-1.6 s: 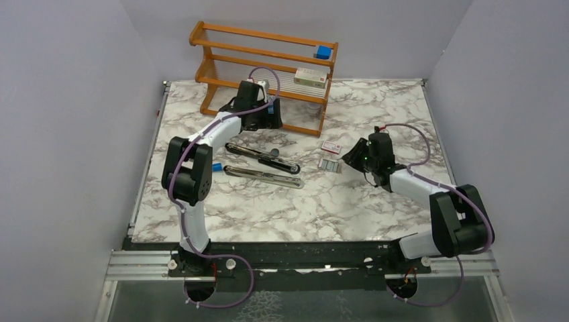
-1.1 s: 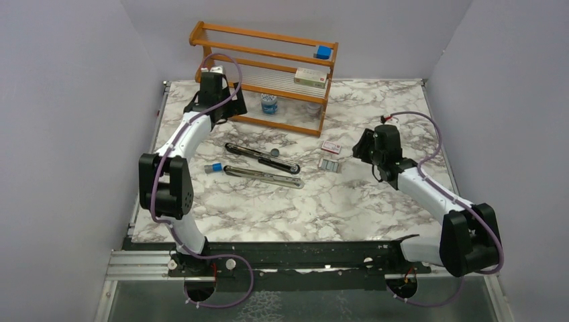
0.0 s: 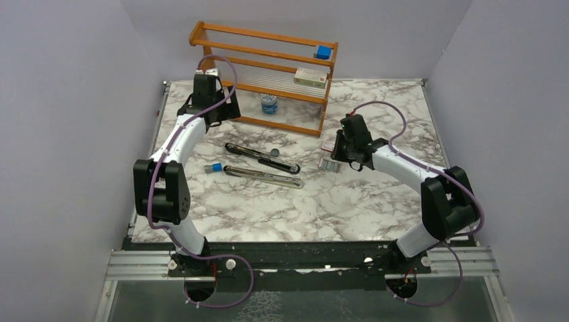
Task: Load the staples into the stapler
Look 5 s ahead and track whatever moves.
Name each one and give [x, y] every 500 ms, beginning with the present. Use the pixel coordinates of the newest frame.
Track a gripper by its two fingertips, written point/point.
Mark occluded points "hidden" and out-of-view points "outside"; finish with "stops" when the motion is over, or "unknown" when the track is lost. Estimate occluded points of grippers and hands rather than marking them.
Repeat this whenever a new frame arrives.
robot's right gripper: [333, 155]/[337, 156] [333, 162]/[336, 163] [335, 165]/[338, 166] [336, 168]/[339, 168] [335, 167]/[339, 168] [334, 166]/[339, 167] stops

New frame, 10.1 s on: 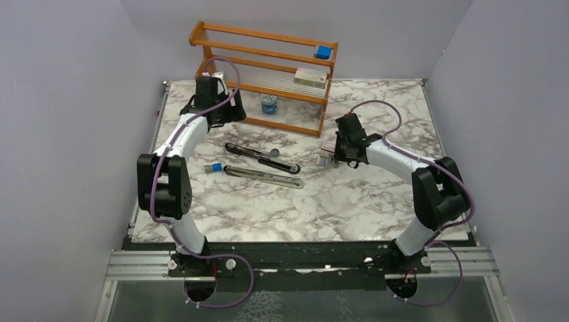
silver staple strip: [333, 161] [328, 175] [331, 184] stops
silver staple strip: [335, 162] [331, 175] [334, 184] stops
robot's left gripper: [225, 118]/[245, 115] [225, 118]/[245, 115] [231, 119]/[251, 116] [235, 109]/[255, 107] stops
robot's right gripper: [336, 157]/[338, 157] [330, 173]/[333, 173] [332, 178]/[341, 178] [335, 177]/[341, 176] [334, 180]/[338, 180] stops

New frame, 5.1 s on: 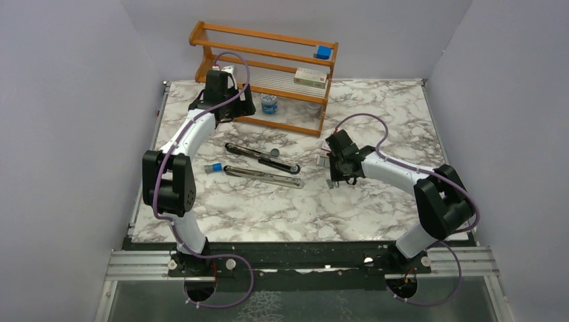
silver staple strip: hidden [320, 109] [318, 107] [314, 110] [311, 116] [310, 116] [310, 118] [310, 120] [308, 119] hidden hidden
robot's left gripper: [234, 112]/[255, 109] [252, 91]/[269, 89] [287, 88]/[298, 108] [296, 99]/[300, 119] [309, 109]/[311, 125] [311, 112]/[312, 128] [313, 120]/[313, 125] [313, 121]/[314, 125] [314, 113]/[315, 117] [308, 162]/[308, 165] [294, 195]/[294, 198]
robot's right gripper: [335, 178]/[335, 178] [321, 122]/[321, 122] [316, 96]/[316, 96] [314, 115]/[314, 115] [312, 119]/[312, 119] [310, 119]/[310, 119] [310, 121]/[310, 121] [311, 123]/[312, 120] [344, 114]/[348, 108] [358, 94]/[362, 93] [367, 96]/[371, 95]

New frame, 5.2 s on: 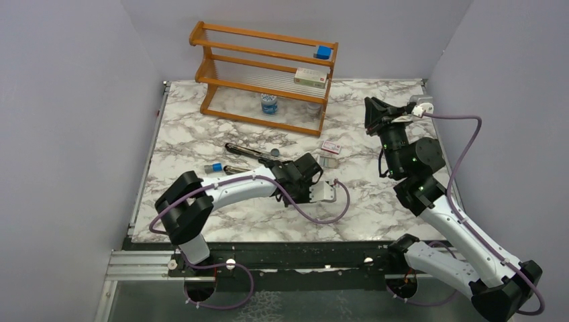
silver staple strip: [336, 183] [336, 183] [336, 183] [336, 183] [336, 183] [336, 183] [336, 183] [336, 182] [333, 171] [314, 172] hidden
robot's left gripper: [297, 200]/[297, 203] [290, 204]/[289, 207] [288, 198]/[286, 210] [291, 144]/[298, 158] [277, 123]/[291, 134] [275, 125]/[290, 135] [276, 125]/[290, 135] [276, 125]/[290, 135] [276, 124]/[290, 135] [251, 109]/[270, 115] [234, 113]/[255, 117]
robot's right gripper: [367, 97]/[371, 96] [367, 98]/[371, 98] [364, 101]/[368, 100] [343, 136]/[346, 136] [339, 172]/[342, 172] [337, 179]/[340, 179] [337, 181]/[340, 180] [337, 180]/[339, 179] [333, 168]/[334, 168] [309, 175]/[310, 174] [285, 203]/[286, 202]

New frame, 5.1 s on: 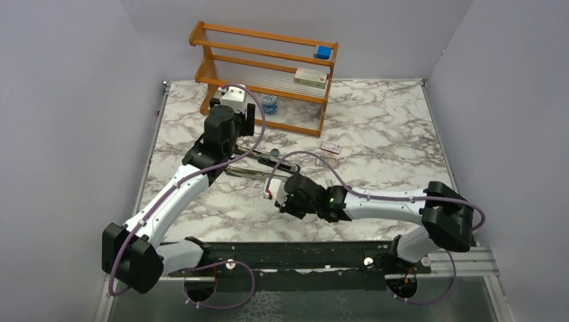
robot's left gripper: [228, 111]/[249, 114] [207, 107]/[232, 107] [207, 107]/[232, 107] [213, 103]/[238, 103] [216, 99]/[241, 100] stops
robot's right gripper: [285, 207]/[285, 206] [291, 206]/[291, 204] [290, 206]/[291, 204] [291, 208]/[291, 205] [291, 209]/[291, 206] [291, 210]/[291, 206] [291, 213]/[292, 208] [291, 215]/[292, 207] stops

